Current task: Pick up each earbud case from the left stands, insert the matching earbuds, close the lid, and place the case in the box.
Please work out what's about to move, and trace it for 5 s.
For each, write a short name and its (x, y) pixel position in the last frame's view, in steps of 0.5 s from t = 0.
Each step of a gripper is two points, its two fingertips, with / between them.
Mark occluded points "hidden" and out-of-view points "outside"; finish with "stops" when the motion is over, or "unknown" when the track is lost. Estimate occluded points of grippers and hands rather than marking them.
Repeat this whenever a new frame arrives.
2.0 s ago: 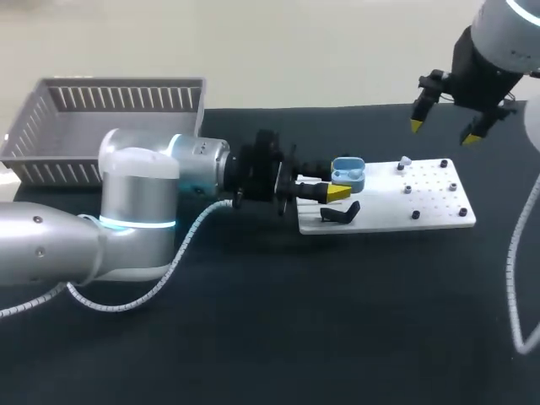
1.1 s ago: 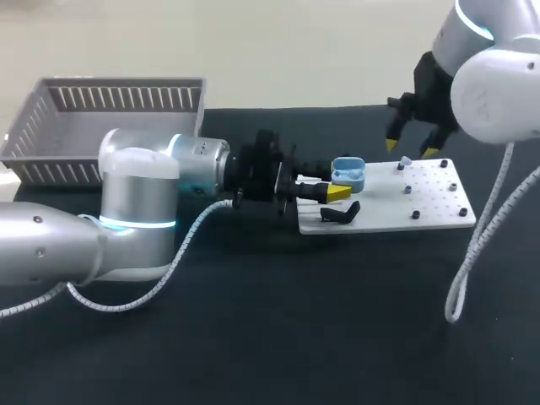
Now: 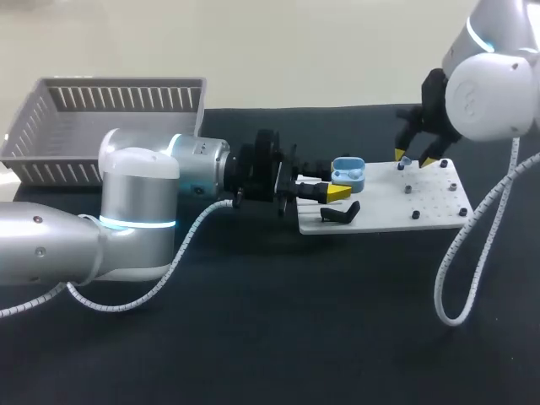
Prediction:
light blue earbud: (405, 161) (405, 161) (405, 161) (406, 161) (409, 156) (416, 143) (410, 138) (402, 141) (387, 147) (364, 155) (347, 162)
robot's right gripper: (400, 160)/(420, 165) (397, 161)/(415, 167) (399, 164)/(413, 168) (400, 165)/(412, 168) (401, 163)/(409, 166) (409, 150)/(418, 153) (417, 131)/(427, 133) (394, 143)/(404, 144) (389, 146)/(400, 147) (360, 155)/(371, 154) (341, 164)/(351, 162)

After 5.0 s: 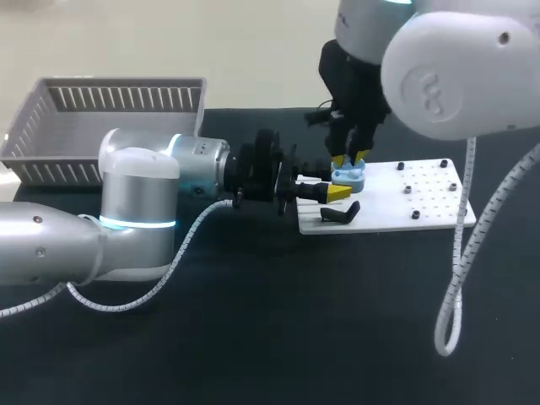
light blue earbud: (347, 162) (343, 165) (339, 165) (339, 165) (340, 165) (340, 165) (340, 166) (340, 166) (340, 167) (340, 170) (341, 175)
robot's right gripper: (341, 164)/(351, 162) (337, 168)/(348, 165) (334, 170)/(345, 168) (335, 170)/(346, 168) (337, 172)/(347, 169) (335, 169)/(346, 167) (337, 172)/(347, 169) (335, 171)/(346, 169) (336, 173)/(347, 170) (329, 173)/(352, 168) (327, 143)/(386, 138)

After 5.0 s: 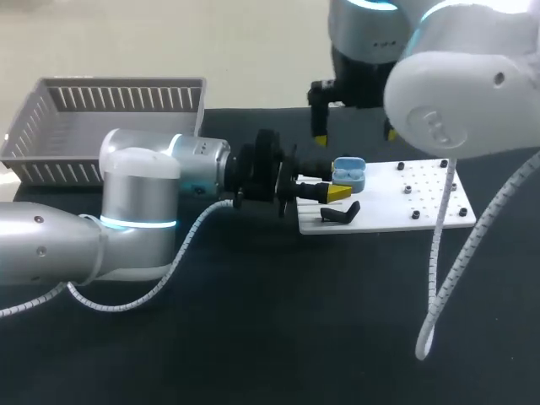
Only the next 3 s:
light blue earbud case: (348, 175) (348, 175) (348, 177) (348, 179) (344, 178) (297, 157) (225, 125)
robot's left gripper: (352, 178)/(351, 192) (352, 178)/(351, 192) (352, 178)/(351, 192) (352, 178)/(351, 192) (351, 178)/(350, 192) (319, 160)/(319, 174) (232, 126)/(236, 141)
robot's right gripper: (327, 143)/(386, 138) (355, 137)/(411, 135) (357, 157)/(413, 155) (360, 157)/(417, 154) (361, 128)/(423, 123) (387, 137)/(447, 137) (387, 138)/(447, 137)

